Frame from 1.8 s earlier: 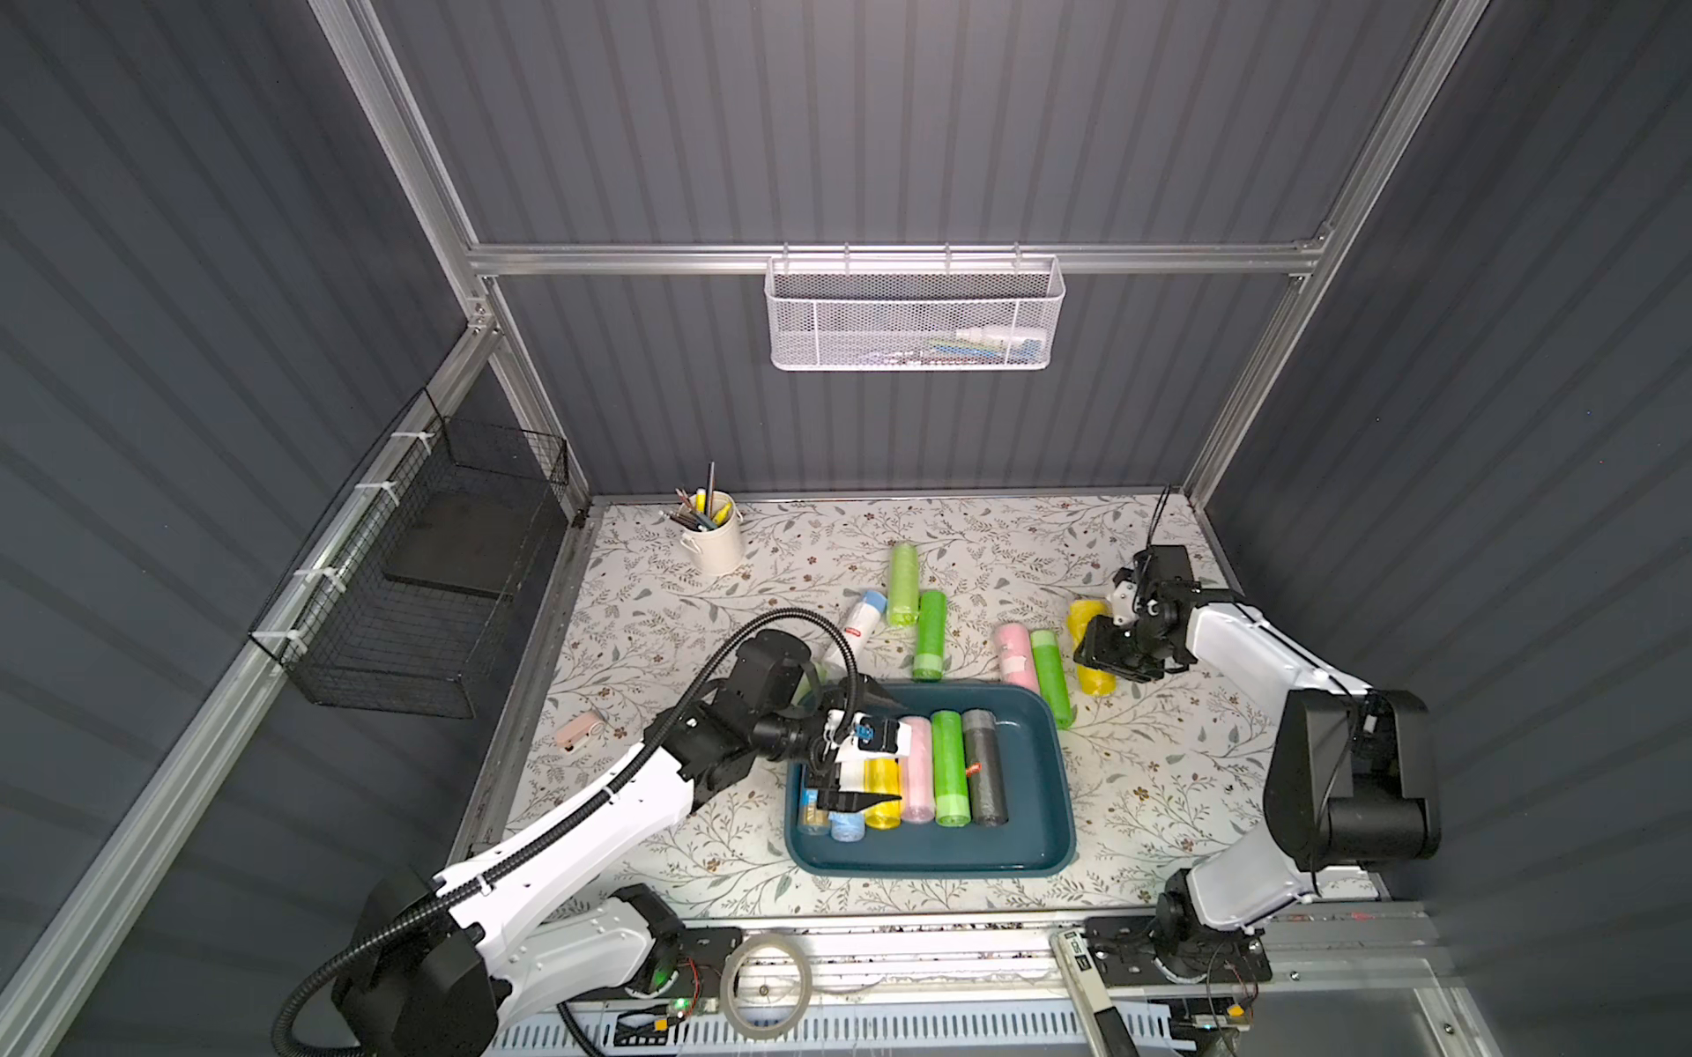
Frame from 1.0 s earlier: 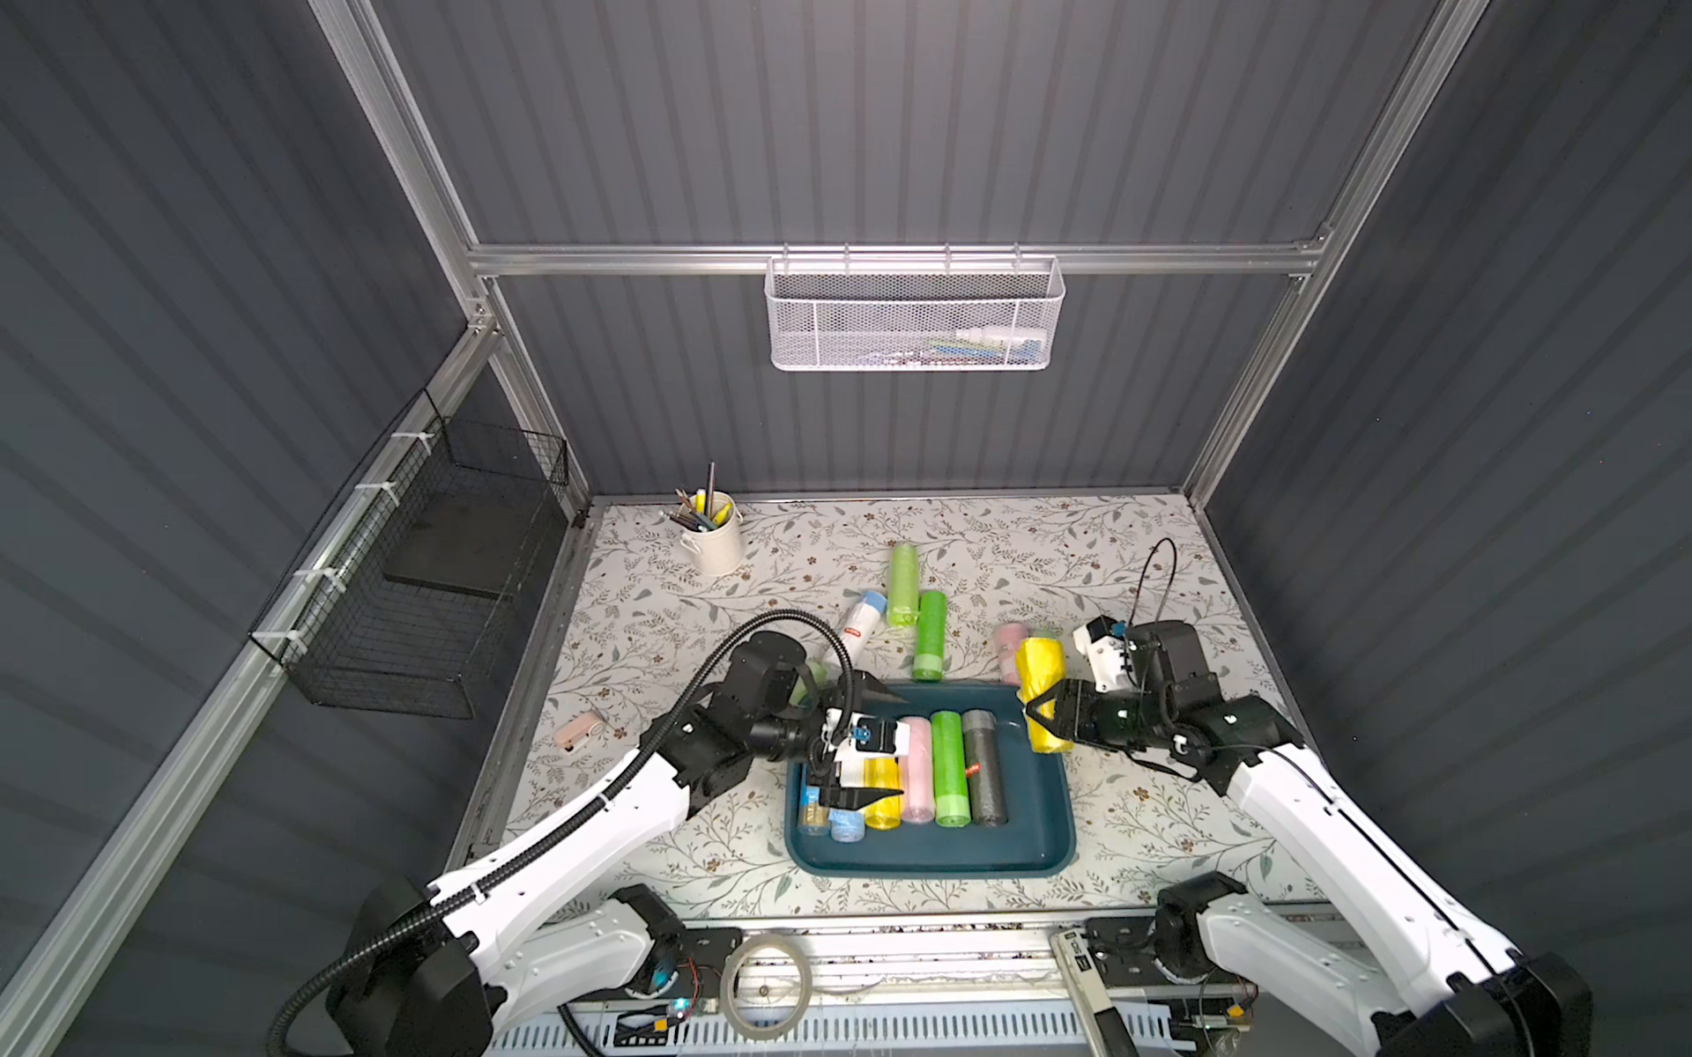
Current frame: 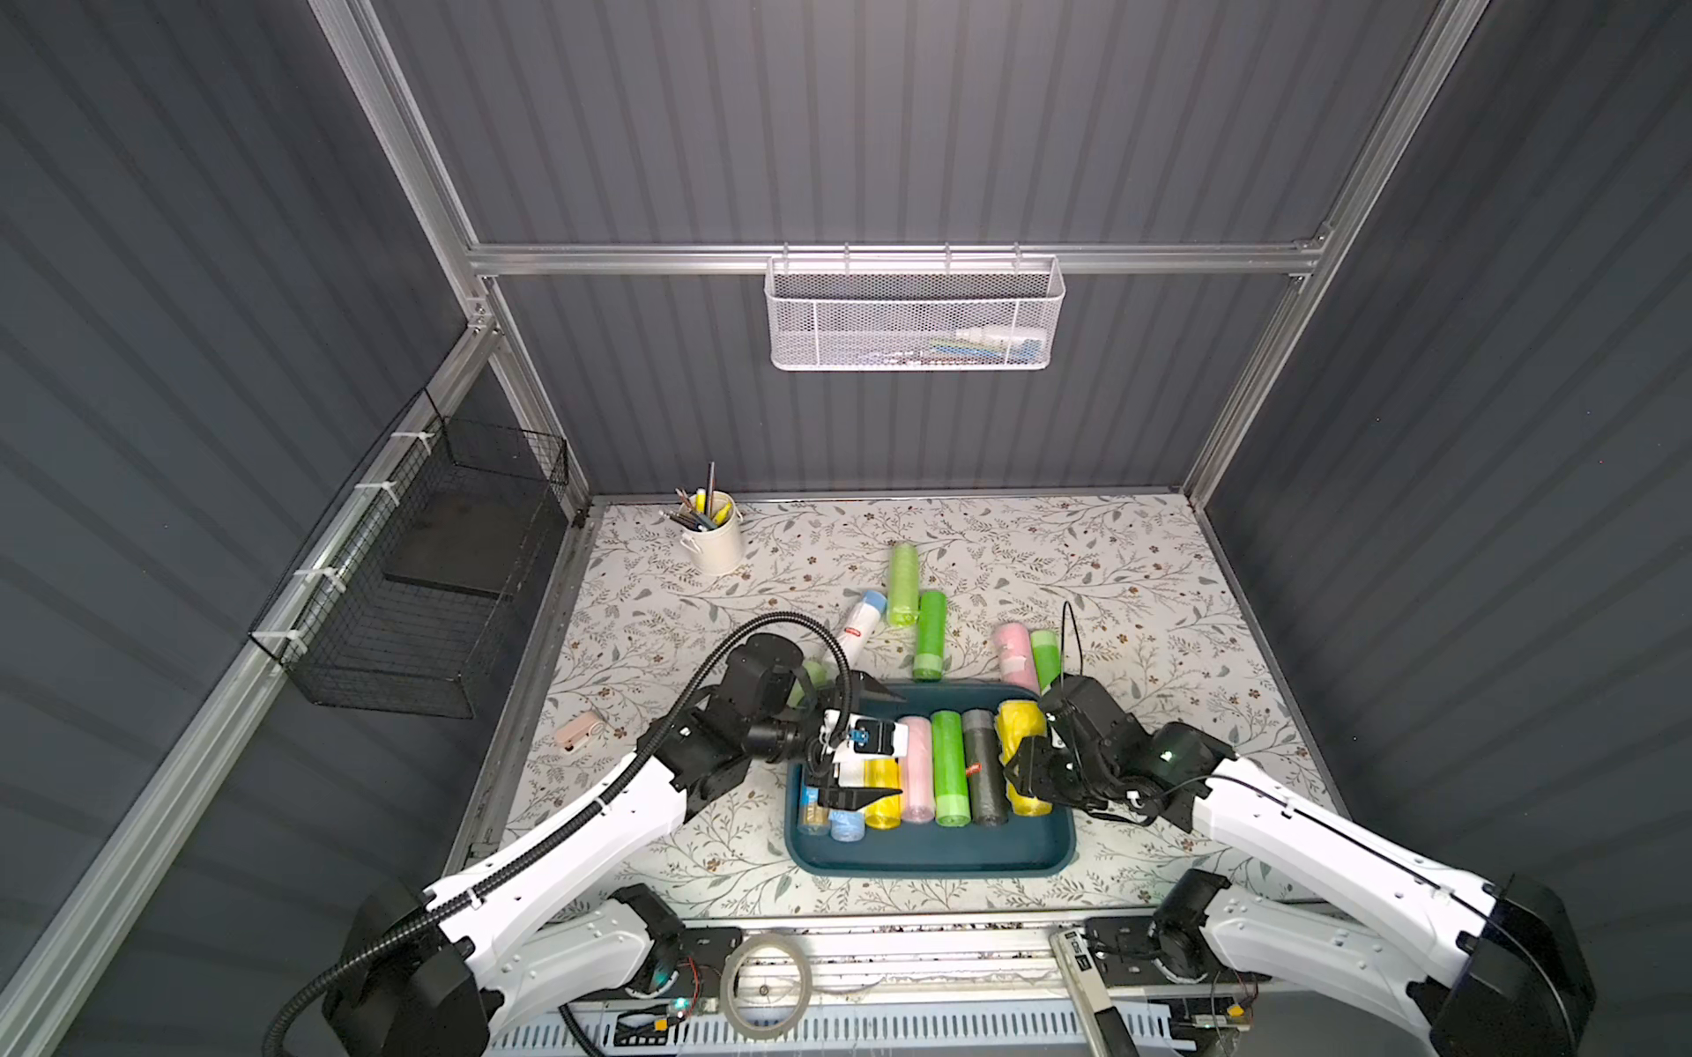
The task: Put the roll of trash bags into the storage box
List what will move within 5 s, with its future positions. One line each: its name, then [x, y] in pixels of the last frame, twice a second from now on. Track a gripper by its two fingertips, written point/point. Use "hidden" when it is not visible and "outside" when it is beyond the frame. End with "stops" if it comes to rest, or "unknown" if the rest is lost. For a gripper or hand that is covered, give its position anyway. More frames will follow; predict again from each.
robot's left gripper: [904, 703]/[899, 786] [904, 703]/[899, 786] [904, 703]/[899, 786] [904, 703]/[899, 786] [904, 704]/[899, 787] [904, 704]/[899, 787] [904, 704]/[899, 788] [904, 705]/[898, 789] [903, 705]/[898, 789] [889, 670]/[904, 747] [776, 577]/[832, 600]
robot's right gripper: [1009, 770]/[1038, 777] [1005, 777]/[1035, 783] [1000, 779]/[1030, 785] [1008, 775]/[1038, 781] [1005, 776]/[1036, 782] [1000, 777]/[1031, 781] [1000, 776]/[1031, 780] [997, 774]/[1033, 779] [993, 760]/[1041, 766] [978, 716]/[1040, 714] [921, 673]/[975, 645]

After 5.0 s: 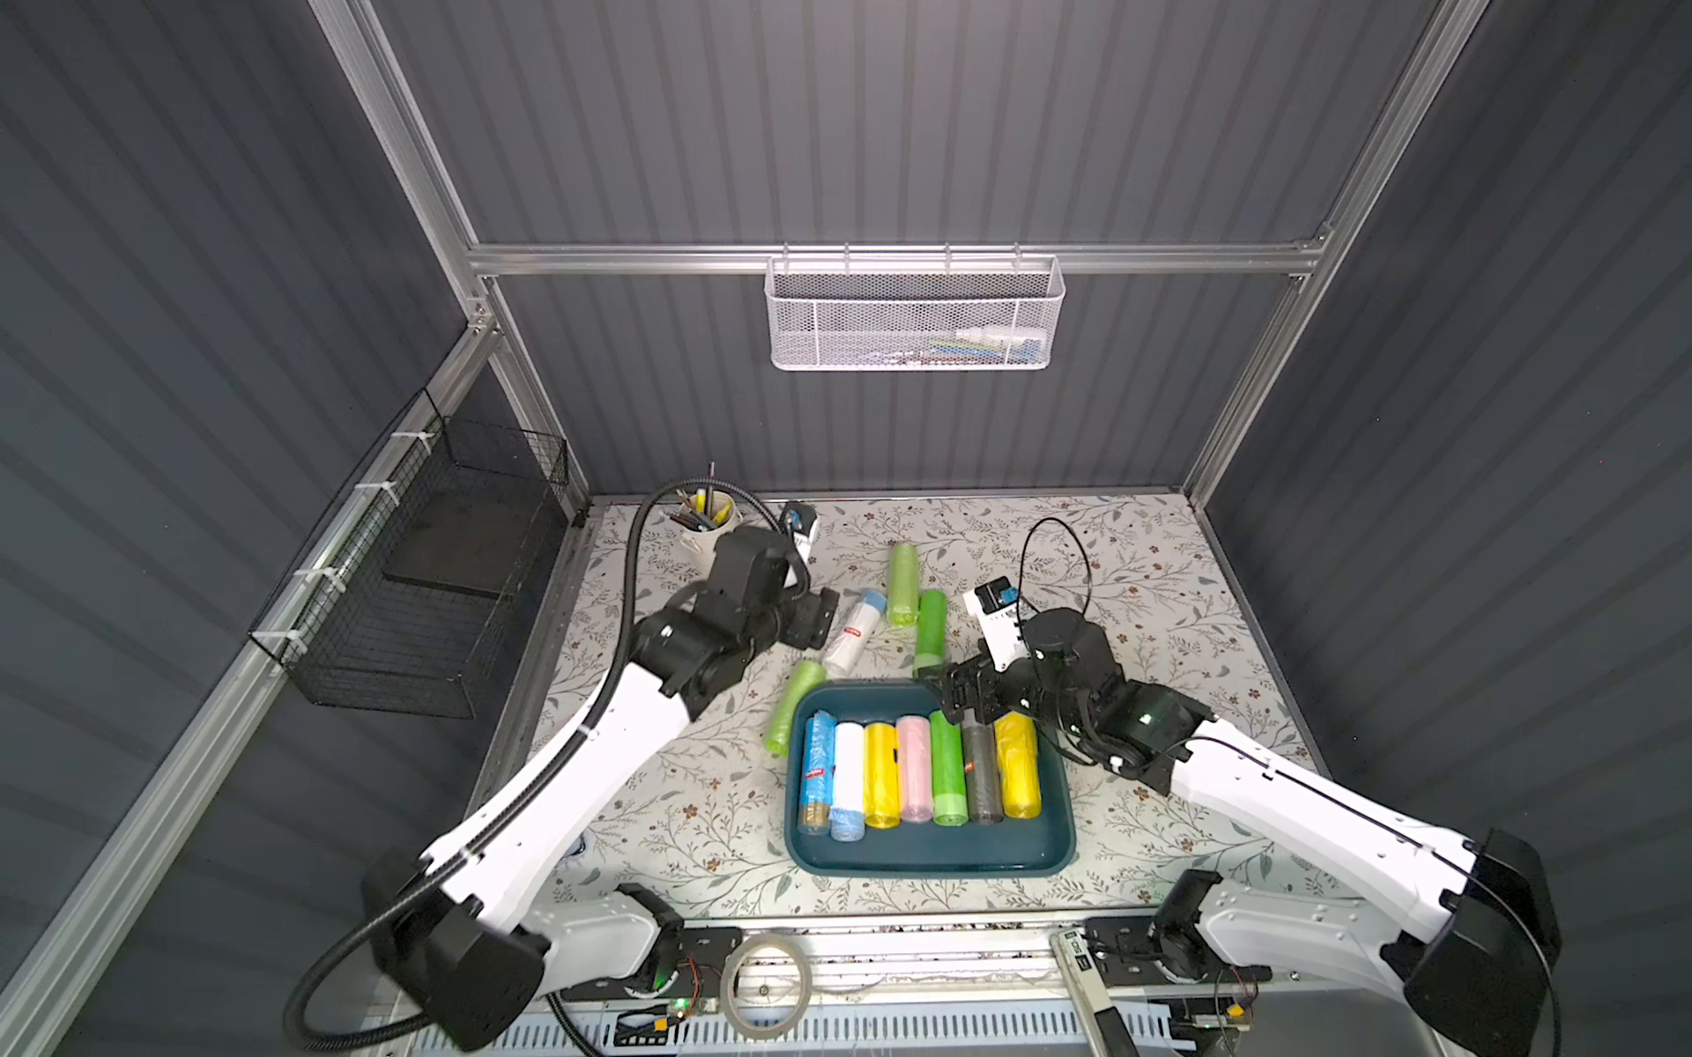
white roll with blue end: [854, 632] [854, 632] [854, 632] [849, 626] [834, 601] [823, 605] [823, 683] [828, 743] [828, 756] stops
robot's left gripper: [776, 577]/[832, 600] [839, 617]/[877, 632] [841, 617]/[875, 630] [844, 624]/[863, 632] [827, 609]/[841, 612] [827, 596]/[841, 593] [822, 682]/[837, 678] [822, 748]/[837, 745] [823, 749]/[838, 745] [825, 766]/[841, 763] [822, 763]/[839, 760]
robot's right gripper: [921, 673]/[975, 645] [901, 702]/[942, 662] [921, 700]/[962, 655] [939, 678]/[983, 642] [952, 673]/[995, 641] [956, 718]/[989, 673] [953, 757]/[977, 704] stops

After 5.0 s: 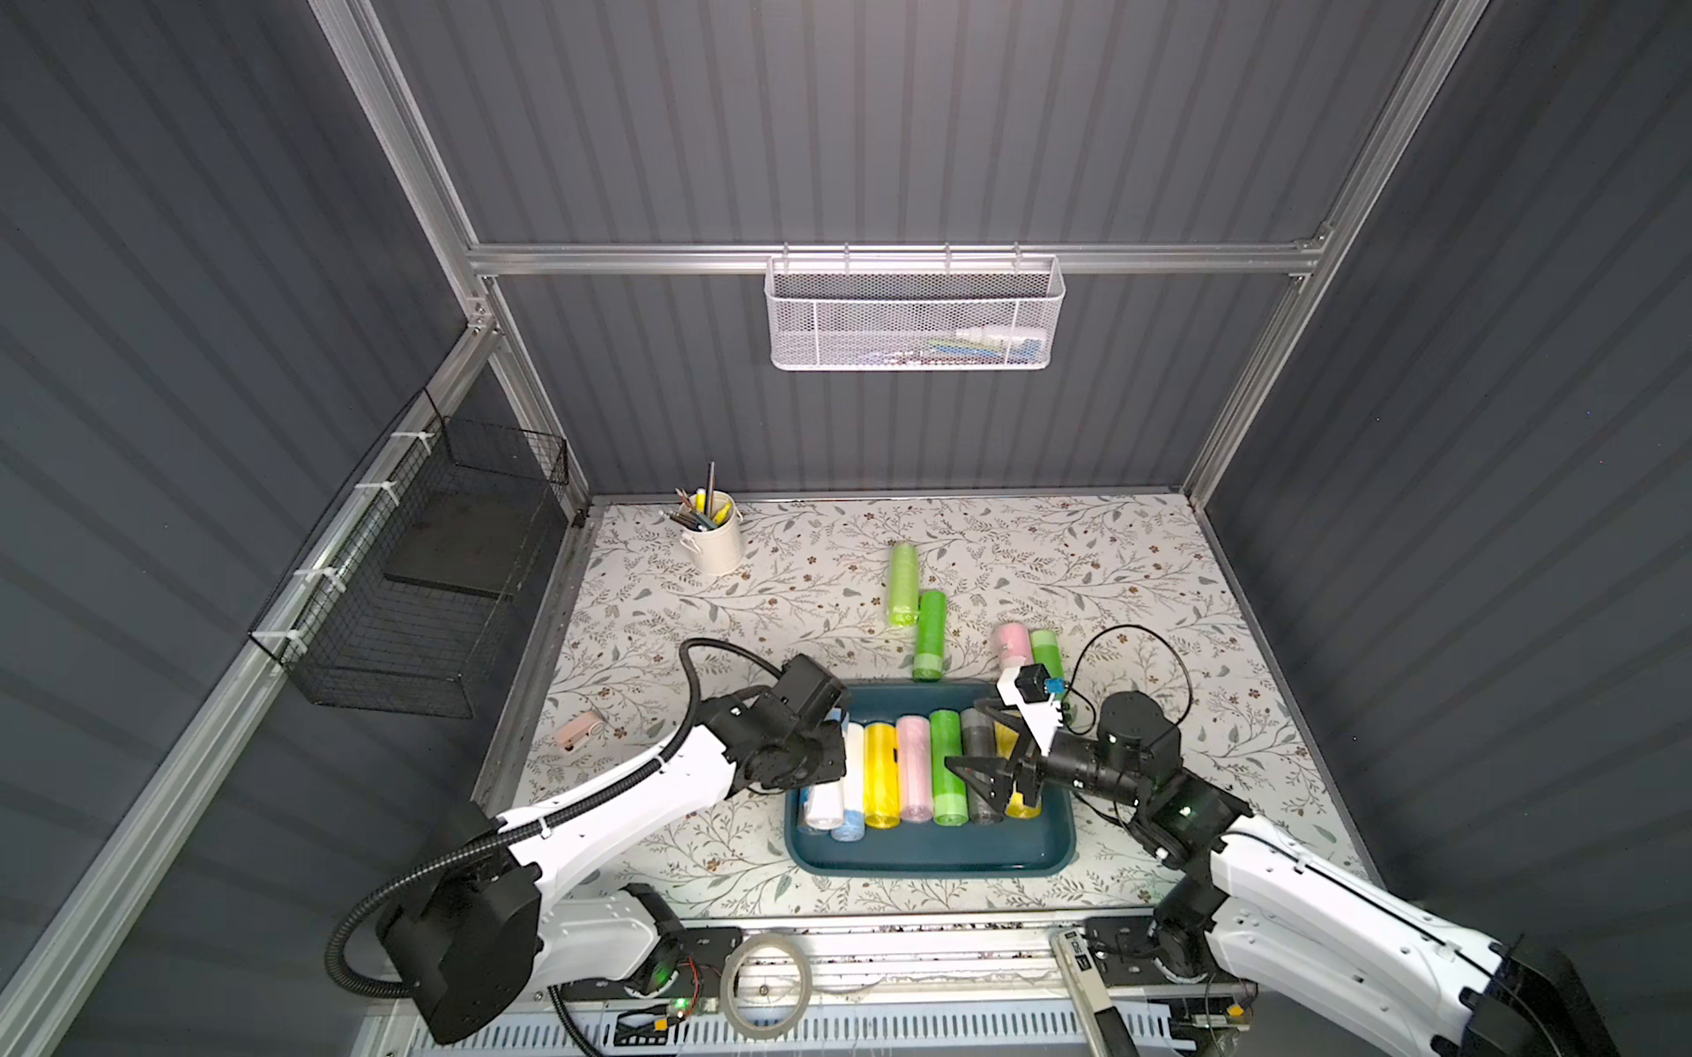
robot's left gripper: [822, 763]/[839, 760] [822, 762]/[840, 759] [820, 761]/[840, 758] [820, 761]/[843, 758] [817, 760]/[844, 757] [815, 757]/[846, 754] [817, 695]/[867, 700] [898, 655]/[952, 686] stops
robot's right gripper: [948, 761]/[973, 707] [943, 764]/[968, 711] [944, 764]/[968, 711] [944, 764]/[969, 710] [945, 763]/[970, 710] [946, 761]/[972, 707] [975, 706]/[1019, 677] [1057, 656]/[1105, 669] [1045, 677]/[1083, 687] stops

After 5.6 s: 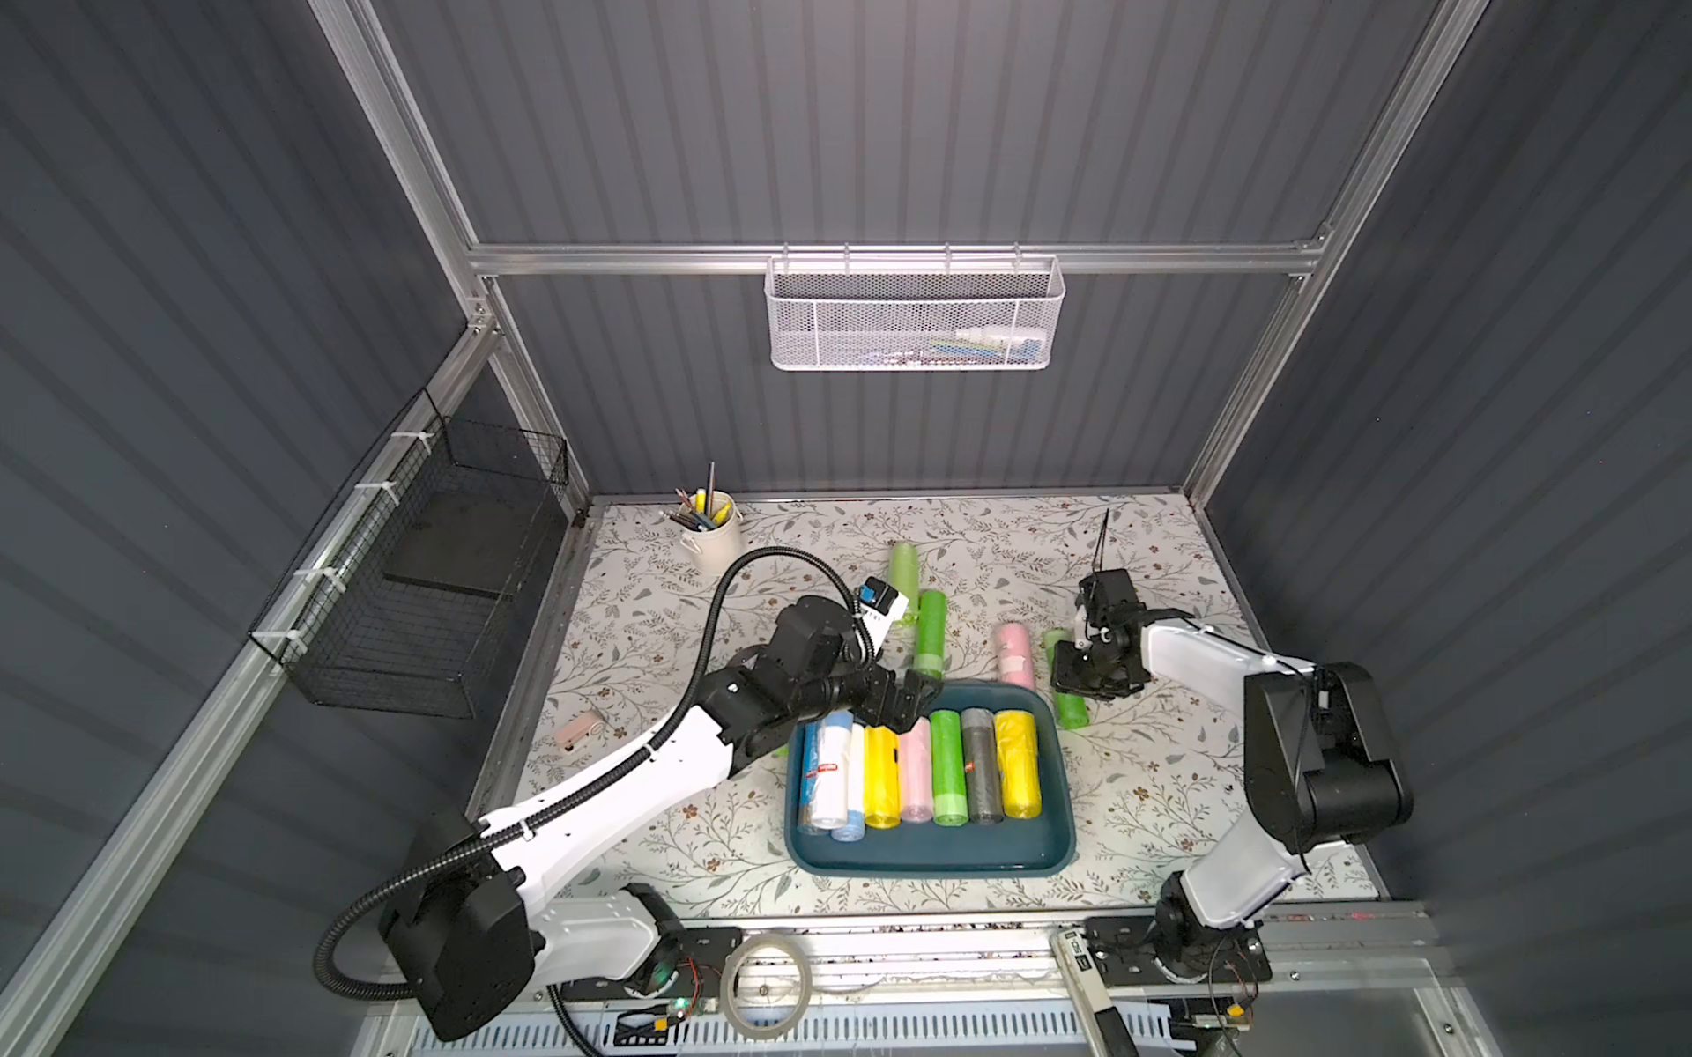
green trash bag roll: [1065, 679] [1061, 666] [986, 698] [911, 737] [882, 754] [877, 758] stops
robot's left gripper: [885, 654]/[939, 686] [845, 654]/[904, 687] [797, 716]/[854, 757] [793, 737]/[843, 785] [799, 741]/[848, 790] stops
robot's right gripper: [1054, 682]/[1074, 686] [1060, 660]/[1077, 664] [972, 712]/[984, 715] [900, 744]/[911, 749] [874, 755]/[887, 762] [867, 764]/[881, 770] stops

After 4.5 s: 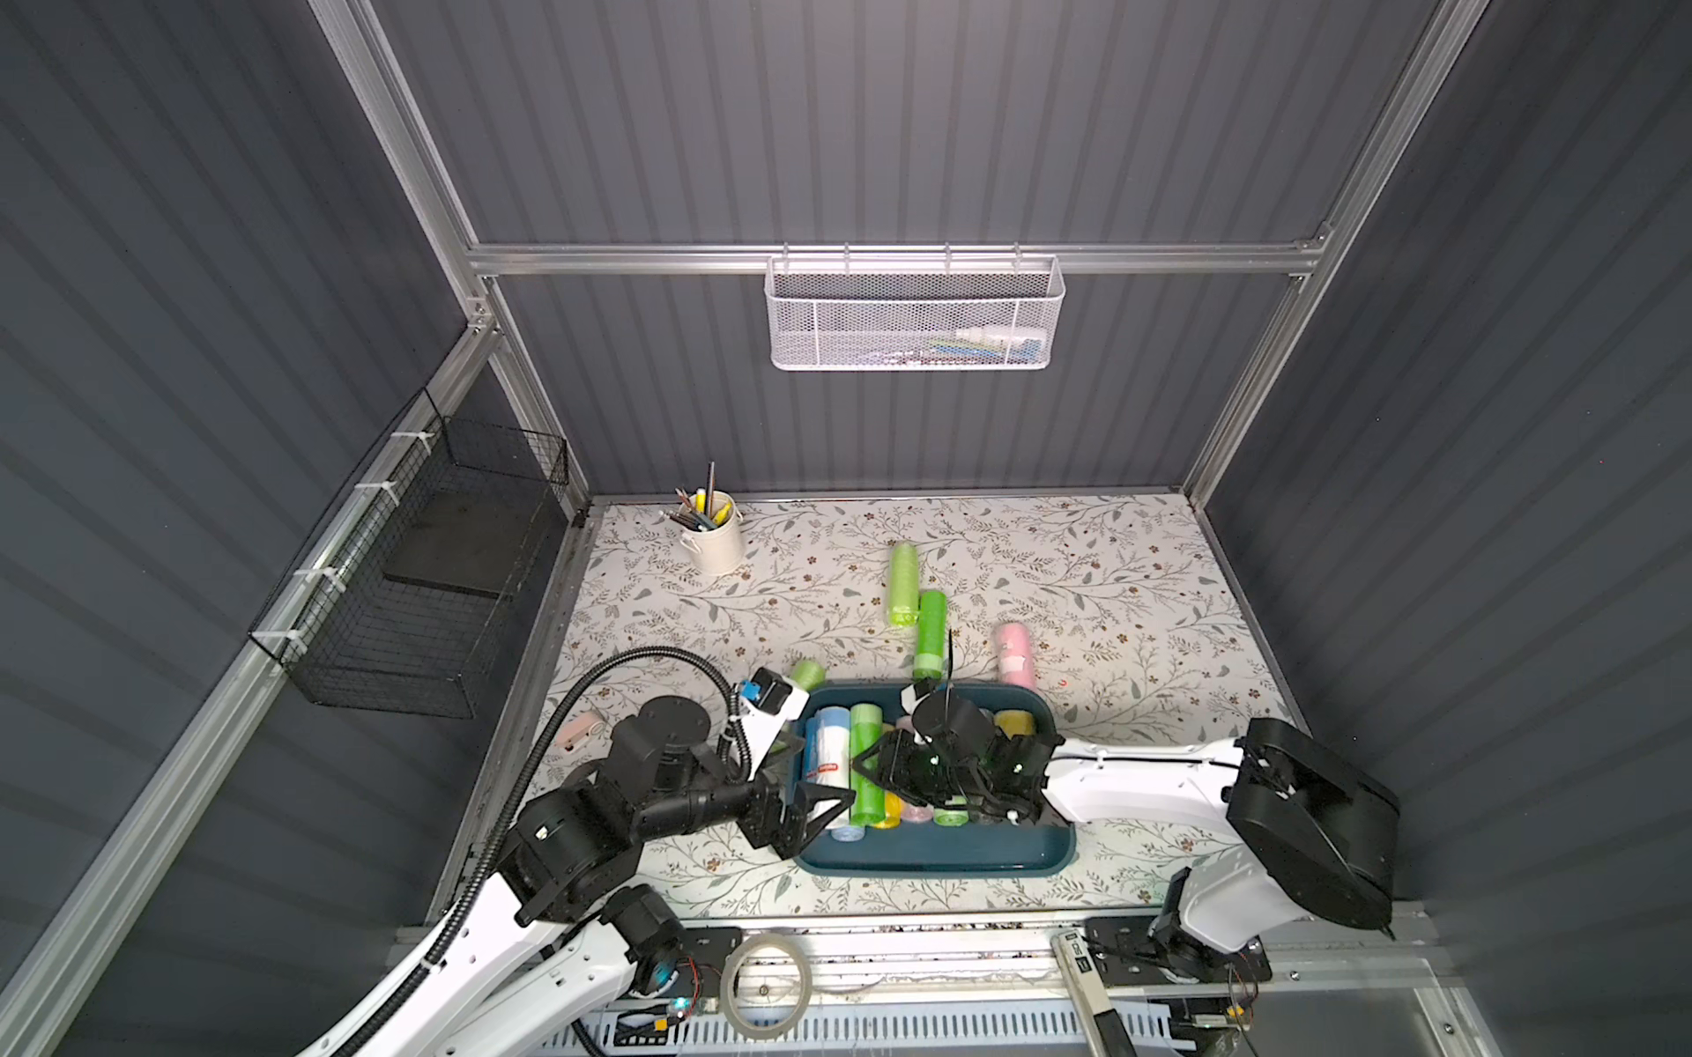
light green trash bag roll: [793, 708] [793, 708] [793, 708] [793, 708] [793, 708] [793, 708] [792, 708] [790, 708] [778, 704] [745, 695] [763, 700]
robot's left gripper: [806, 747]/[852, 797] [805, 745]/[852, 795] [803, 744]/[851, 793] [801, 741]/[849, 789] [783, 727]/[839, 769] [739, 724]/[795, 735] [758, 687]/[802, 688] [780, 673]/[818, 678] [774, 679]/[803, 682] [735, 664]/[759, 665] [744, 666]/[768, 661]
robot's right gripper: [855, 765]/[872, 773] [855, 764]/[874, 773] [855, 763]/[875, 772] [860, 749]/[881, 757] [868, 732]/[900, 735] [926, 684]/[977, 673] [931, 727]/[973, 696] [929, 741]/[961, 700] [928, 739]/[961, 700] [927, 740]/[960, 702] [919, 754]/[946, 711]

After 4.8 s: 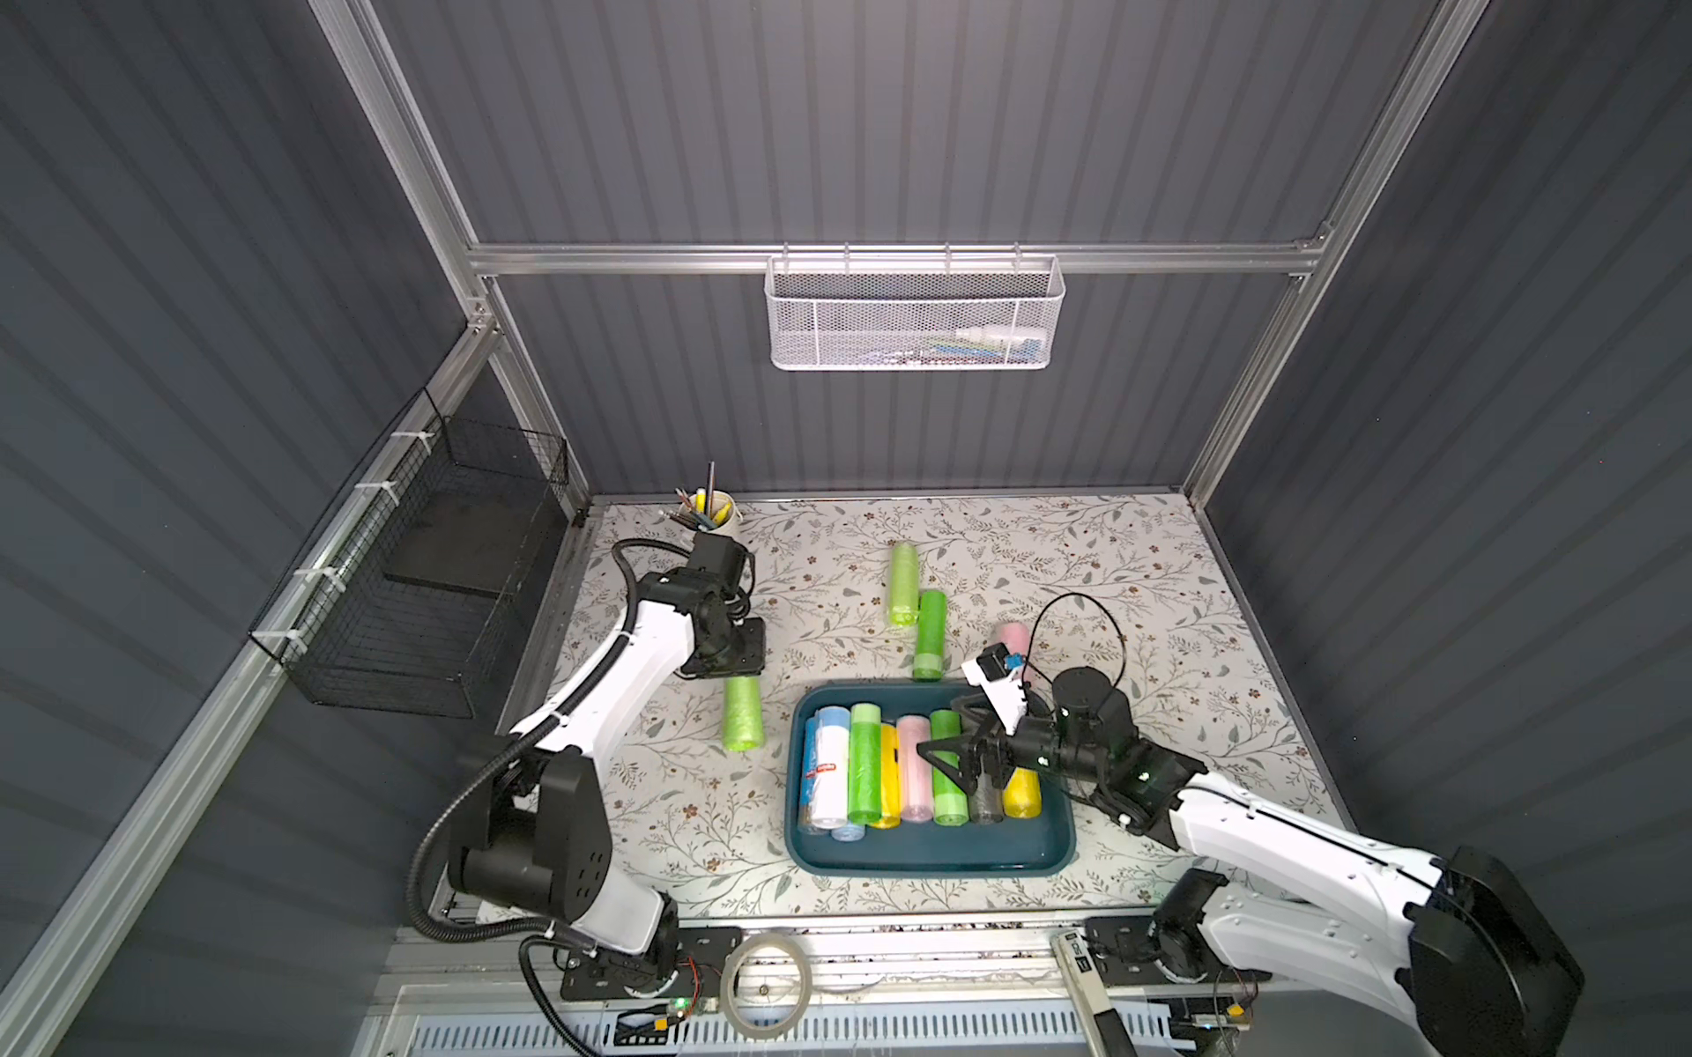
light green trash bag roll: [743, 695] [794, 708] [846, 713] [892, 733] [908, 756] stops
robot's left gripper: [733, 666]/[758, 664] [775, 673]/[799, 668] [834, 678]/[859, 675] [886, 694]/[911, 693] [904, 718]/[930, 718] [895, 723]/[920, 726] stops
robot's right gripper: [920, 749]/[950, 707] [924, 751]/[950, 704] [953, 769]/[979, 716] [972, 765]/[1005, 716] stops

